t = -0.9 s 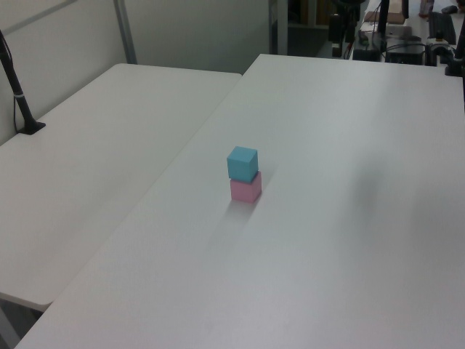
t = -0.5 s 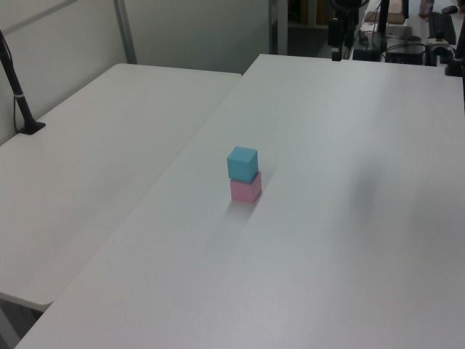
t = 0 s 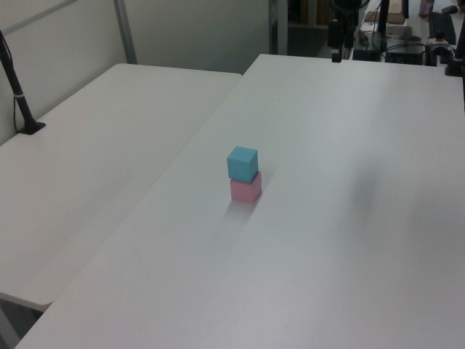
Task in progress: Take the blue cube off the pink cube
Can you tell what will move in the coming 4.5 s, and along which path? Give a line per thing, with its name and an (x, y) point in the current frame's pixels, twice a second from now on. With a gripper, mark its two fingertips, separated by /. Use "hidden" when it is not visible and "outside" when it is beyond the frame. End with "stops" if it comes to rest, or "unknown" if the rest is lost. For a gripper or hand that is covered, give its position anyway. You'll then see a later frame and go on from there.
blue cube: (243, 164) (243, 164) (243, 164) (243, 164) (243, 164) (240, 156) (269, 92) (302, 66) (302, 88) (299, 97)
gripper: (349, 50)/(338, 64) (326, 78)/(317, 94) (277, 105)/(264, 120) (260, 137)/(247, 154) (247, 152)/(232, 171) (239, 153)/(230, 165) (266, 84)/(259, 93) (306, 58)/(300, 66) (301, 83)/(295, 90) (299, 90)/(292, 100)

